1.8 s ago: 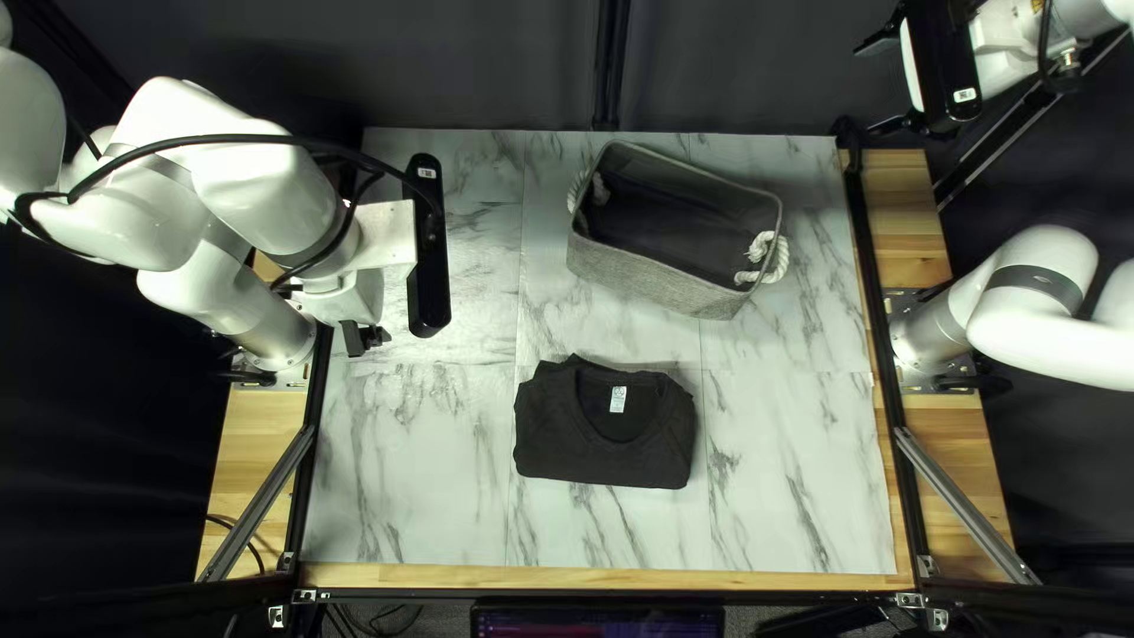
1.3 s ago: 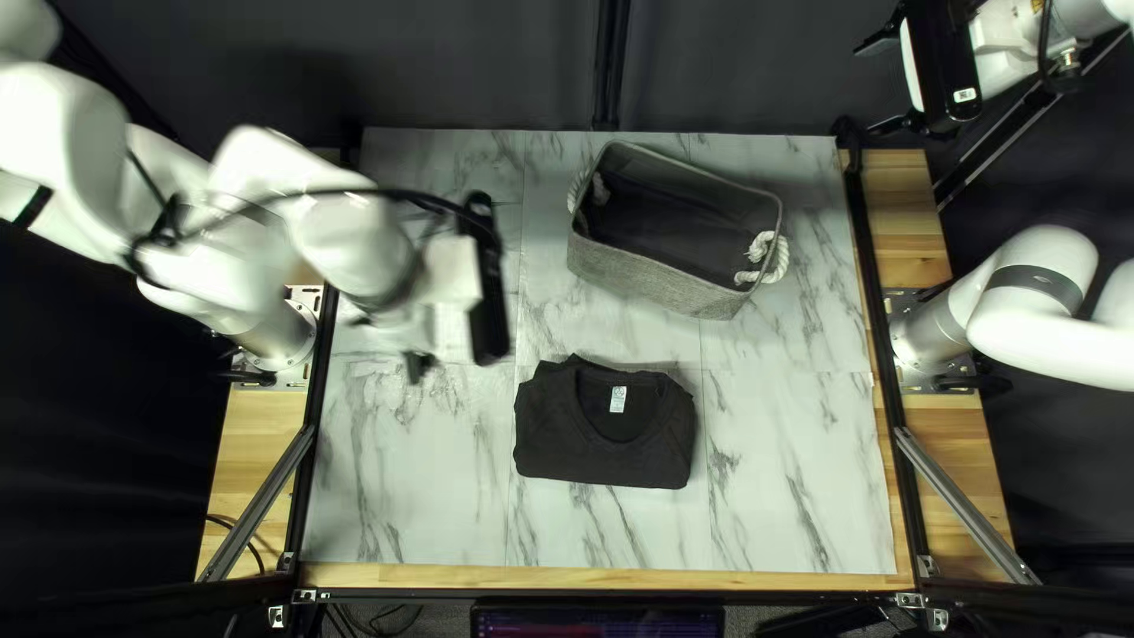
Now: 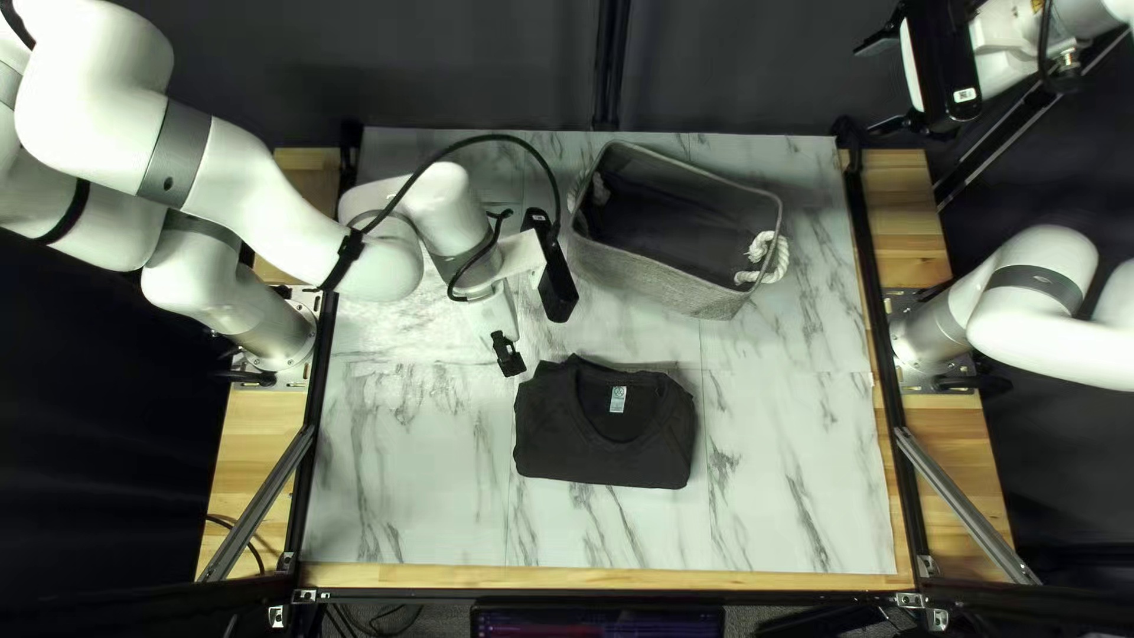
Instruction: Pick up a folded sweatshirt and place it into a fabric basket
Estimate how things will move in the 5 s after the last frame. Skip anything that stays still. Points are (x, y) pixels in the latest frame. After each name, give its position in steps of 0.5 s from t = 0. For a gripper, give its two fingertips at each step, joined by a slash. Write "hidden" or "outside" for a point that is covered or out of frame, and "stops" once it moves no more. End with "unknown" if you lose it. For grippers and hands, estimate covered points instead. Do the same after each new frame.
right gripper: (856, 51)/(866, 131) (861, 65)/(870, 143) (824, 64)/(838, 140) (835, 55)/(845, 133) (837, 53)/(845, 132) (810, 73)/(824, 147) (803, 78)/(820, 151) (789, 86)/(810, 158) (789, 88)/(811, 159) (776, 96)/(802, 164) (774, 88)/(803, 156)

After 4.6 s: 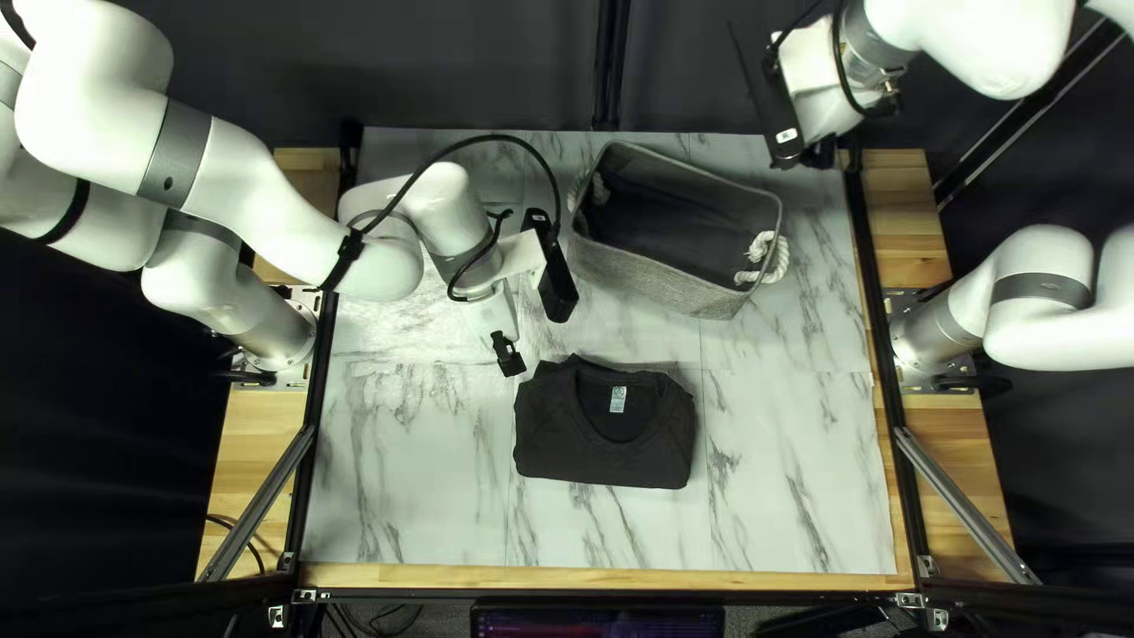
right gripper: (773, 97)/(799, 165) (774, 86)/(804, 154) (776, 74)/(809, 143) (790, 87)/(829, 166) (813, 116)/(857, 213) (827, 135)/(875, 243) (817, 181)/(866, 293) (805, 196)/(883, 296) (797, 203)/(881, 297) (783, 231)/(866, 318) (739, 298)/(820, 361)

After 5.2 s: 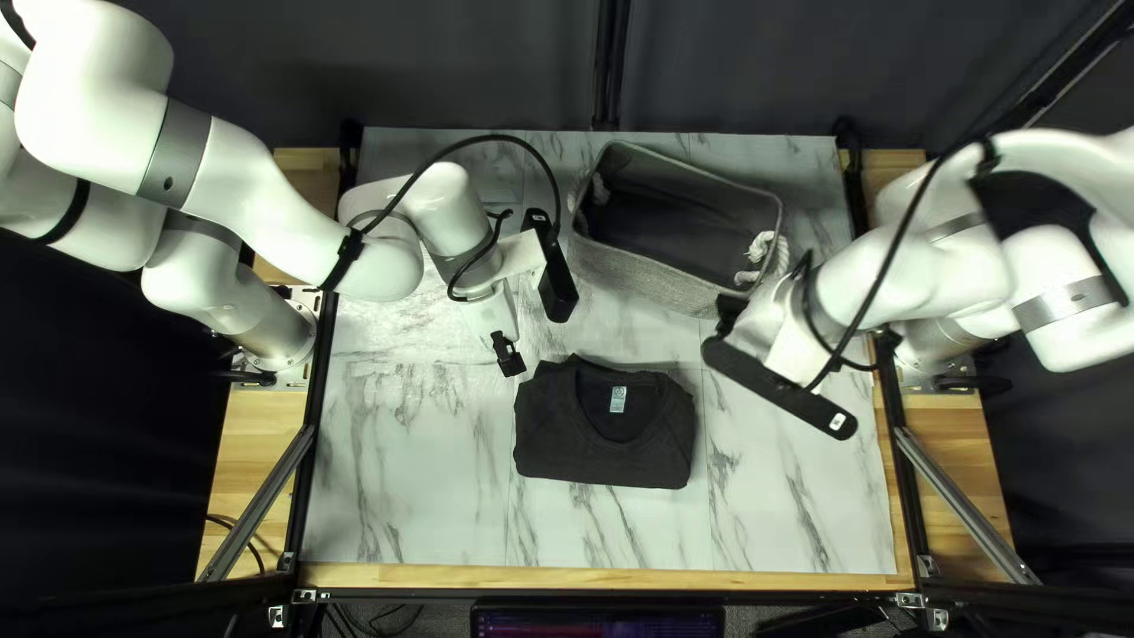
right gripper: (718, 330)/(797, 381) (705, 354)/(793, 387) (702, 365)/(792, 392) (700, 366)/(788, 396) (695, 367)/(779, 407) (698, 365)/(771, 423) (672, 390)/(744, 415) (651, 405)/(681, 415) (645, 406)/(661, 415) (641, 402)/(651, 412) (637, 401)/(646, 409)

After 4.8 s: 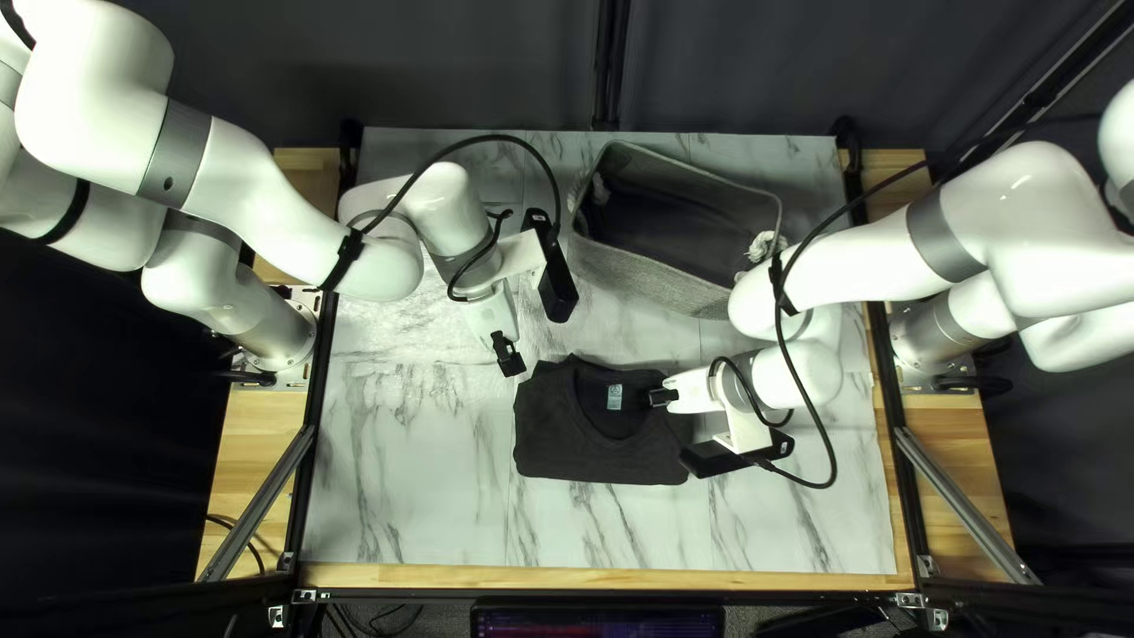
left gripper: (508, 362)/(516, 372) (508, 362)/(516, 372) (508, 362)/(516, 372) (509, 362)/(516, 373) (523, 375)/(529, 384) (534, 387)/(539, 394) (537, 393)/(540, 399) (538, 393)/(542, 400) (542, 400)/(545, 405) stops

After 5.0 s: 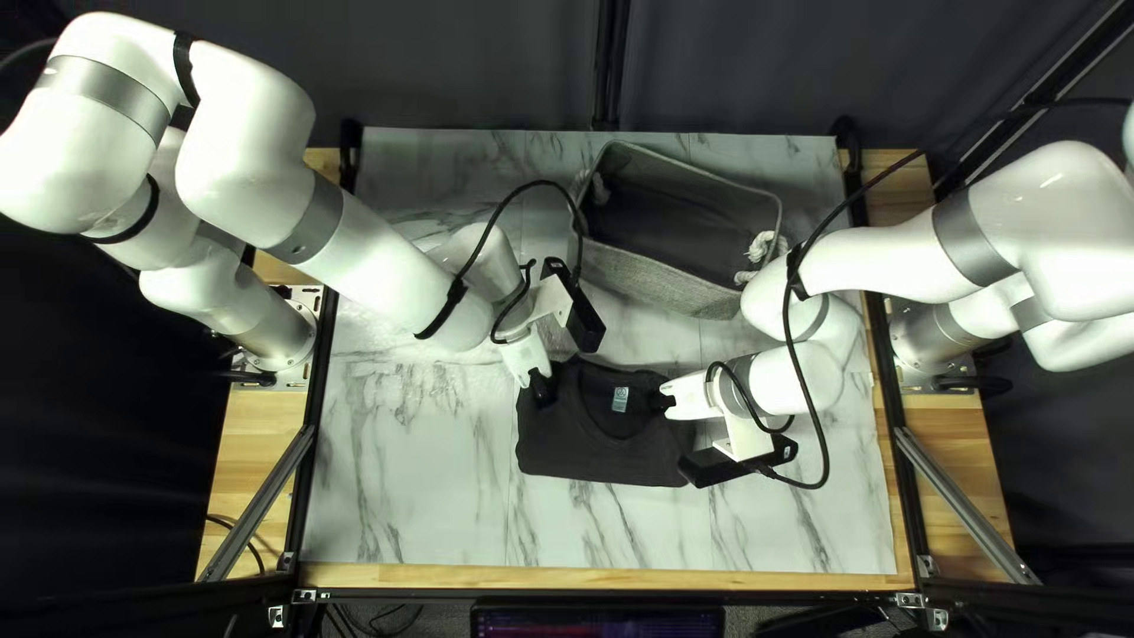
folded black sweatshirt: (606, 422) (608, 416) (612, 405) (618, 388) (617, 404) (613, 411) (613, 413) (615, 414) (617, 414) (617, 413) (619, 400)
left gripper: (546, 401)/(547, 404) (542, 393)/(544, 397) (543, 379)/(545, 382) (558, 354)/(560, 358) (559, 386)/(561, 390) (562, 390)/(564, 396) (566, 383)/(568, 393) (570, 393)/(572, 400) (571, 399)/(572, 403) (567, 397)/(569, 400) (564, 379)/(566, 383)
right gripper: (645, 402)/(647, 406) (650, 395)/(652, 399) (656, 385)/(658, 389) (663, 373)/(665, 377) (658, 386)/(660, 389) (652, 392)/(654, 395) (654, 393)/(655, 397) (655, 394)/(657, 398) (656, 394)/(658, 398) (657, 393)/(659, 396) (663, 381)/(665, 384)

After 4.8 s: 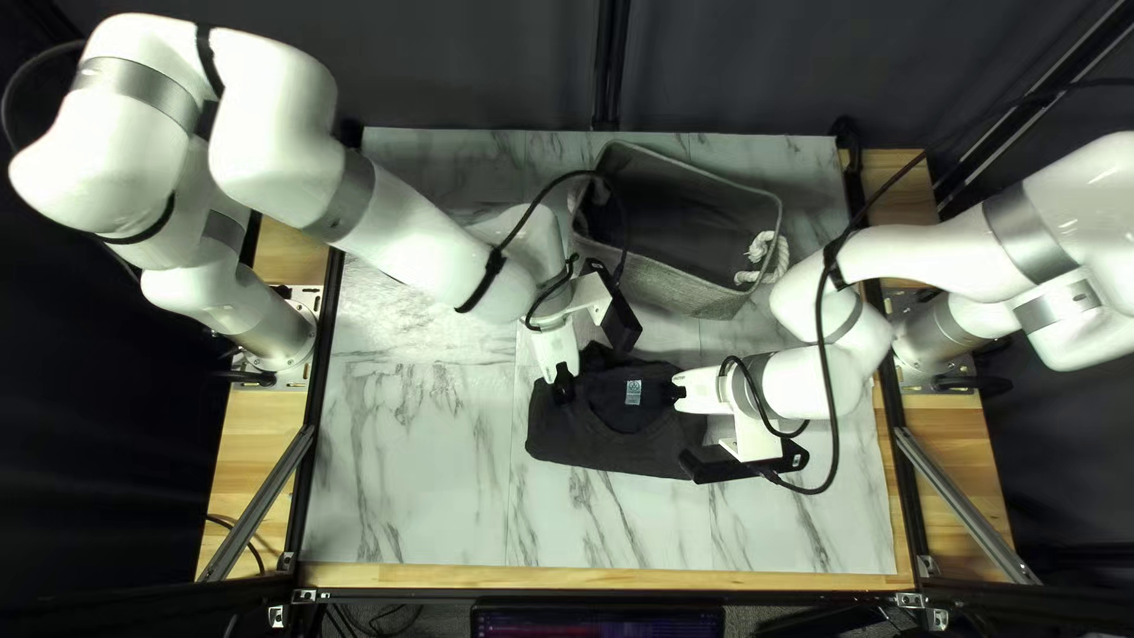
folded black sweatshirt: (617, 413) (625, 374) (656, 276) (665, 250) (675, 225) (682, 205) (674, 222) (668, 234) stops
left gripper: (565, 395)/(567, 399) (562, 346)/(564, 349) (599, 237)/(601, 241) (613, 212)/(615, 216) (627, 187)/(629, 190) (638, 167)/(640, 170) (635, 193)/(636, 196) (629, 214)/(633, 217) (622, 205)/(624, 214) (615, 194)/(615, 210) (558, 238)/(559, 253)
right gripper: (657, 392)/(659, 395) (674, 358)/(676, 361) (711, 252)/(712, 255) (721, 219)/(722, 222) (731, 186)/(733, 189) (739, 161)/(741, 165) (726, 187)/(728, 191) (708, 207)/(711, 214) (716, 196)/(720, 207) (726, 184)/(729, 199) (725, 178)/(729, 196)

